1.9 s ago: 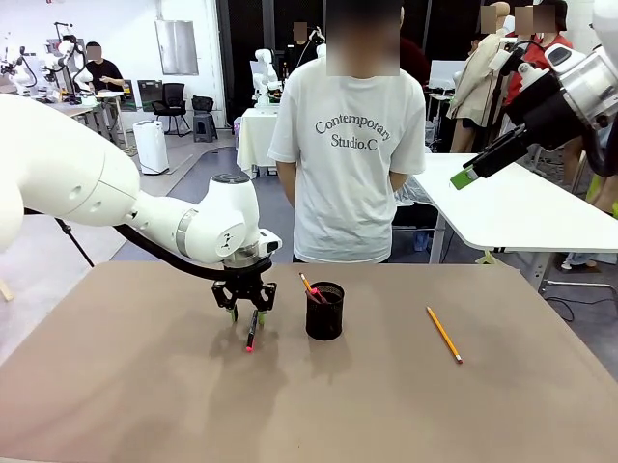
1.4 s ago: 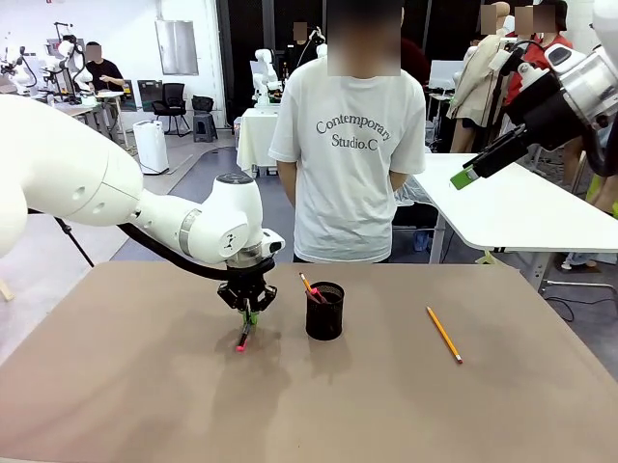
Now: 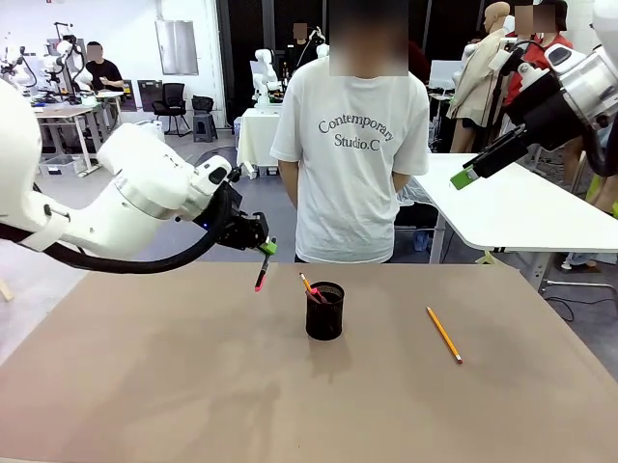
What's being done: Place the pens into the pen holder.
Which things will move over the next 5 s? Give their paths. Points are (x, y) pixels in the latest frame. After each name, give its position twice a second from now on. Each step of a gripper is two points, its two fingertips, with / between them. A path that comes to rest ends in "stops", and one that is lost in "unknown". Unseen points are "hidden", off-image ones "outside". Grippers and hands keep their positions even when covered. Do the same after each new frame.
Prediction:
black pen with pink tip: (266, 265) (269, 224) (267, 227) (277, 227) (301, 233) (325, 239) (341, 250) (337, 253) (327, 313) stops
robot's left gripper: (273, 254)/(270, 255) (276, 209)/(273, 210) (273, 208)/(271, 209) (285, 208)/(283, 208) (311, 197)/(309, 196) (336, 212)/(334, 210) (347, 236)/(345, 233) (343, 239)/(341, 237) (344, 243)/(336, 234) (343, 248)/(327, 230) (342, 249)/(326, 230)

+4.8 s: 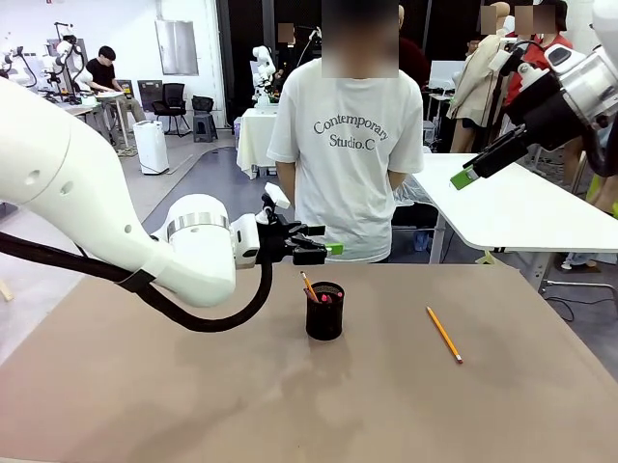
robot's left gripper: (342, 249)/(325, 230) (342, 250)/(326, 231) (296, 255)/(294, 231) (225, 237)/(233, 208) (189, 237)/(198, 215) stops
robot's right gripper: (466, 172)/(454, 183) (466, 172)/(454, 183) (466, 172)/(454, 183) (466, 172)/(454, 183) (466, 172)/(454, 183) (466, 172)/(454, 183) (466, 172)/(454, 183) (466, 172)/(454, 183) (466, 172)/(454, 183) (466, 173)/(454, 185) (468, 215)/(441, 226)

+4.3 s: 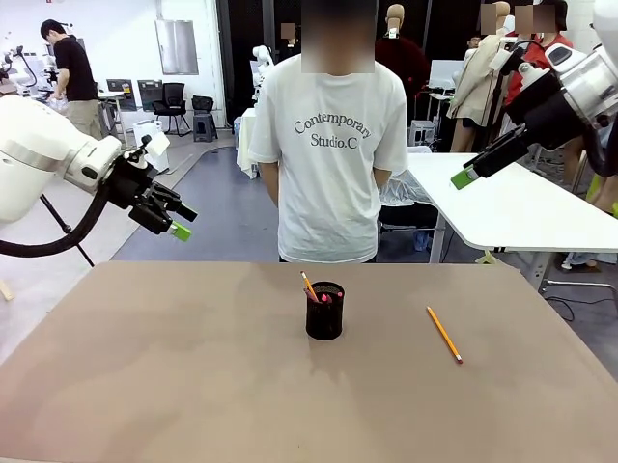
robot's right gripper: (466, 172)/(454, 183) (465, 194)/(443, 204) (476, 241)/(443, 255) (471, 257)/(437, 270) (478, 263)/(443, 277) (470, 301)/(430, 308) (461, 311)/(421, 314) (461, 318)/(422, 319) (456, 318)/(418, 317) (449, 319)/(420, 319) (437, 318)/(427, 318)

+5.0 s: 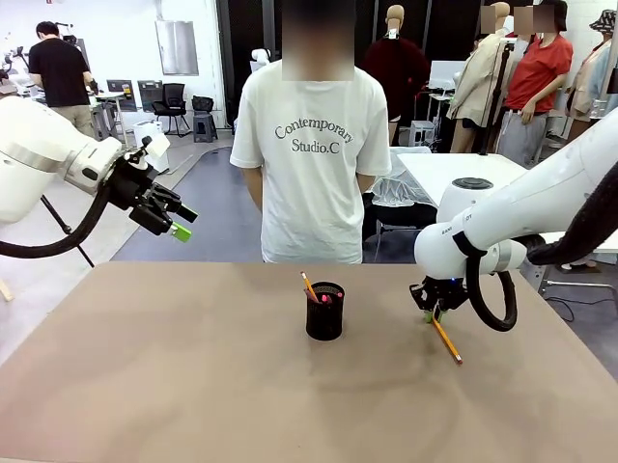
long yellow pencil: (444, 336) (431, 313) (418, 290) (408, 247) (401, 217) (393, 205) (374, 200) (351, 208) (328, 216) stops
robot's right gripper: (437, 318)/(427, 318) (431, 318)/(428, 318) (406, 271)/(403, 270) (389, 220)/(387, 220) (392, 186)/(390, 186) (392, 188)/(390, 188) (363, 164)/(361, 164) (333, 177)/(332, 178) (320, 196)/(319, 197) stops

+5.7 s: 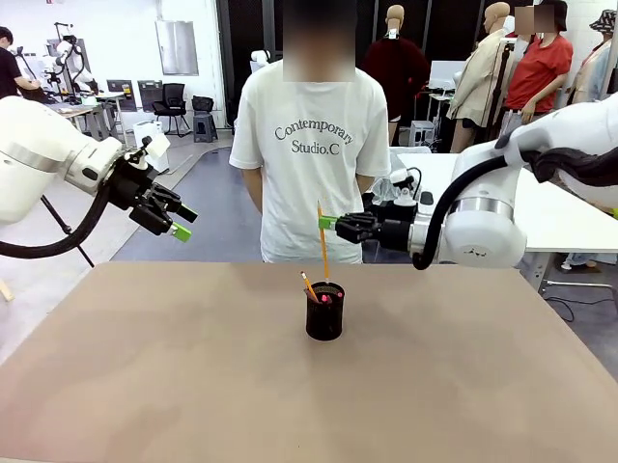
long yellow pencil: (323, 243) (333, 266) (334, 284) (330, 291) stops
robot's right gripper: (319, 217)/(318, 218) (329, 245)/(328, 247) (331, 250)/(330, 251) (334, 243)/(329, 251) (340, 240)/(333, 254) (341, 241)/(334, 255) (340, 241)/(334, 255) (351, 223)/(350, 234) (379, 199)/(384, 212) (408, 190)/(418, 203) (422, 190)/(433, 203)

